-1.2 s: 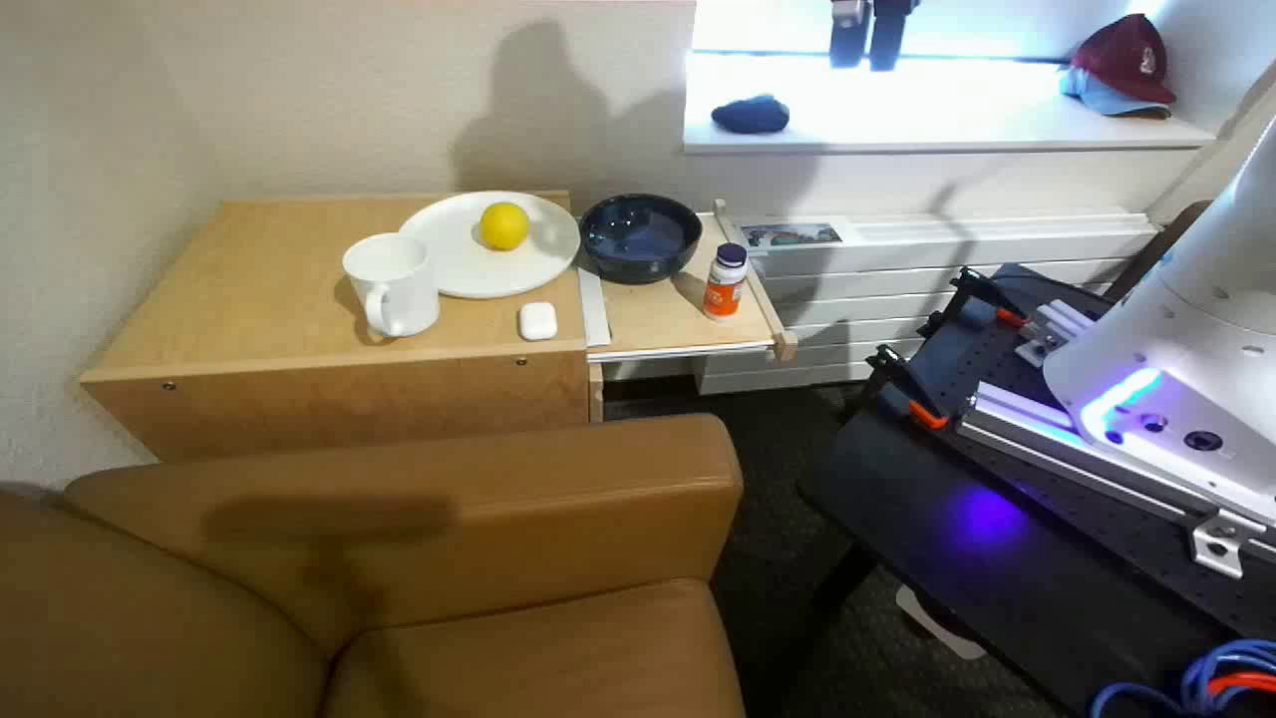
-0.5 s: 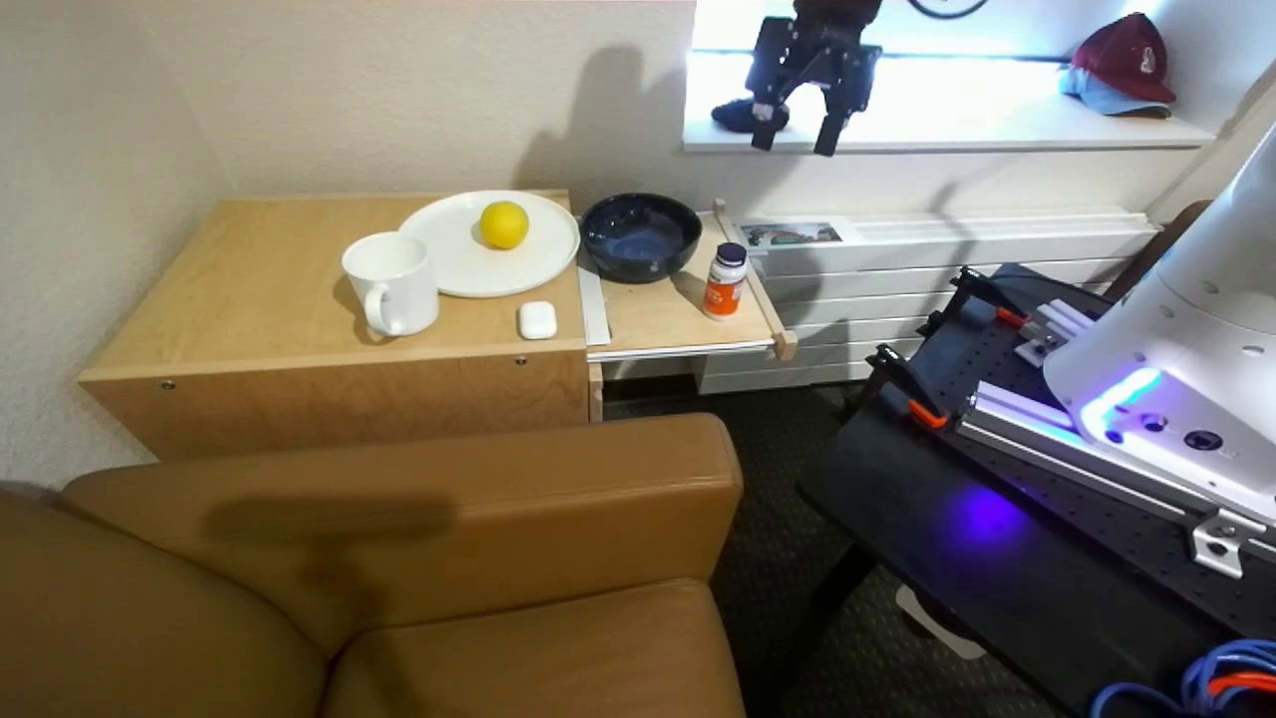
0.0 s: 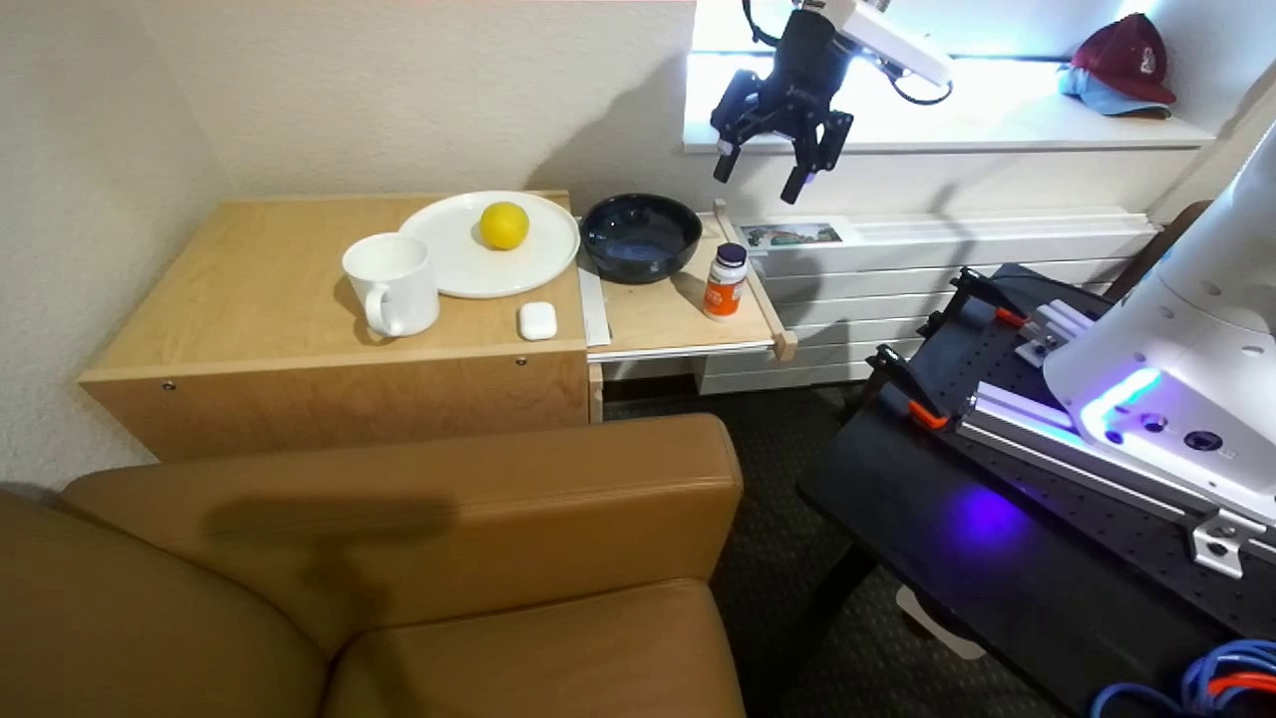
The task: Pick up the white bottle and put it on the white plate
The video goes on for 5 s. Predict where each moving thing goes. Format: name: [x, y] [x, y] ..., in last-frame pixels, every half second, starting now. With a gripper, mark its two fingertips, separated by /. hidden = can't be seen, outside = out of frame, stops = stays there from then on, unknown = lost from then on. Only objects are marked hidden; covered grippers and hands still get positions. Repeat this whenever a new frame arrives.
white bottle with orange label: [726, 281] [726, 281] [726, 281] [726, 281] [726, 281] [726, 281] [726, 281] [726, 281] [682, 242] [649, 203] [623, 171]
gripper: [784, 198]/[724, 180] [793, 220]/[733, 220] [780, 227]/[722, 230] [767, 241]/[710, 240] [761, 251]/[705, 251] [759, 260]/[703, 262] [750, 265]/[705, 266] [744, 266]/[712, 267] [709, 229]/[676, 229] [651, 150]/[611, 138] [654, 144]/[618, 142]

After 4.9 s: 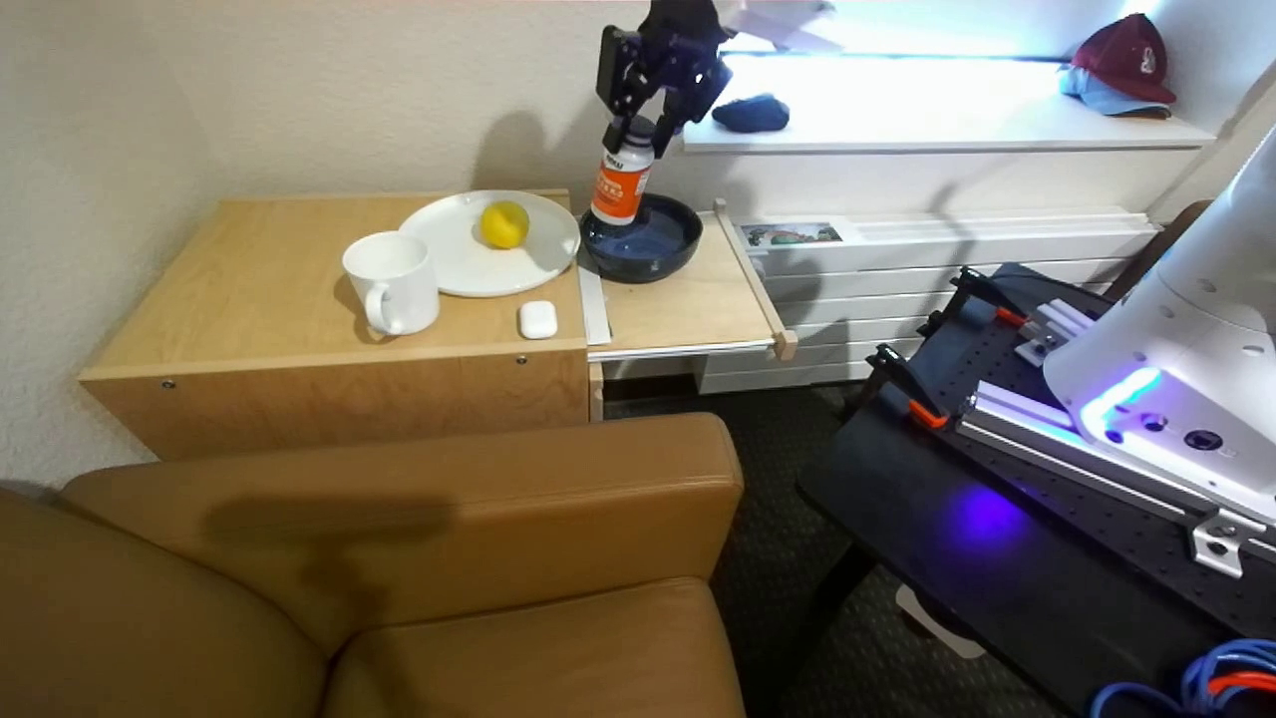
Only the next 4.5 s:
white bottle with orange label: [624, 174] [617, 156] [593, 172] [543, 191] [537, 202] [511, 209] [500, 216] [486, 227] stops
gripper: [649, 149]/[612, 146] [629, 120]/[589, 120] [615, 152]/[575, 152] [561, 173]/[518, 170] [560, 186]/[520, 185] [523, 192]/[482, 190] [518, 200]/[478, 197] [505, 219]/[466, 217] [502, 221]/[454, 219] [504, 193]/[432, 188]

